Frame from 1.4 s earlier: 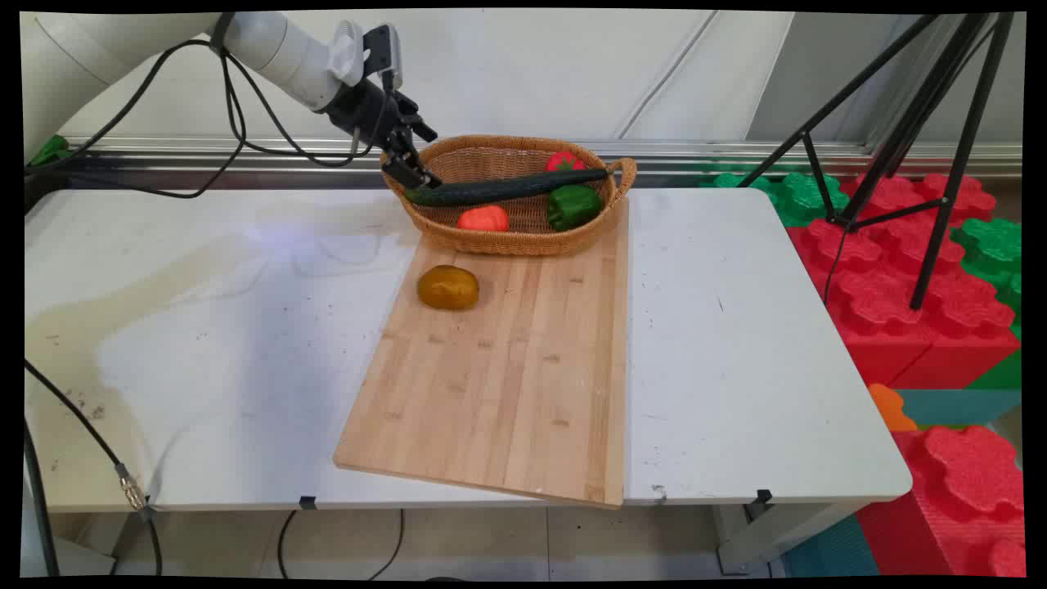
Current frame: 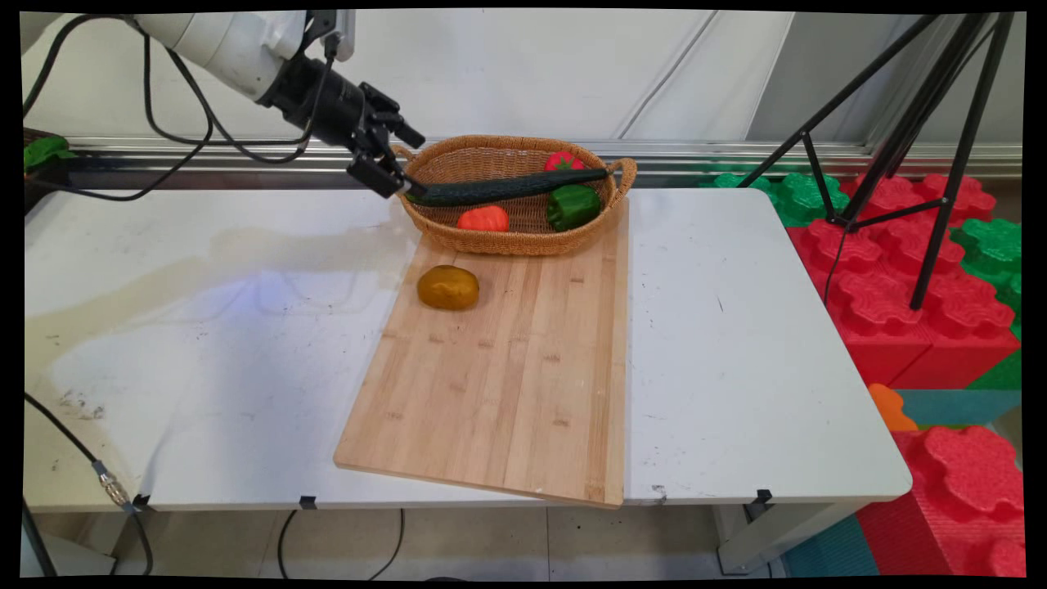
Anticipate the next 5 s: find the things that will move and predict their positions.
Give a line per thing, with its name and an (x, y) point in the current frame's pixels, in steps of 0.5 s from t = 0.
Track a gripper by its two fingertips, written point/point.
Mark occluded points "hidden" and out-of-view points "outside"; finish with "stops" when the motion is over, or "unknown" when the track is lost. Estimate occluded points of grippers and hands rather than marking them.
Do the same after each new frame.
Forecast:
brown kiwi fruit: (448, 288) (448, 288) (448, 288) (448, 288) (448, 288) (451, 289) (447, 278) (433, 239) (420, 175) (418, 124) (435, 123)
black robot gripper: (424, 193)/(422, 142) (424, 227)/(422, 176) (432, 265)/(429, 216) (442, 297)/(438, 249) (449, 314)/(446, 266) (455, 309)/(449, 272) (452, 298)/(446, 263) (438, 260)/(432, 225) (424, 196)/(417, 162) (426, 145)/(417, 113) (442, 141)/(434, 111)

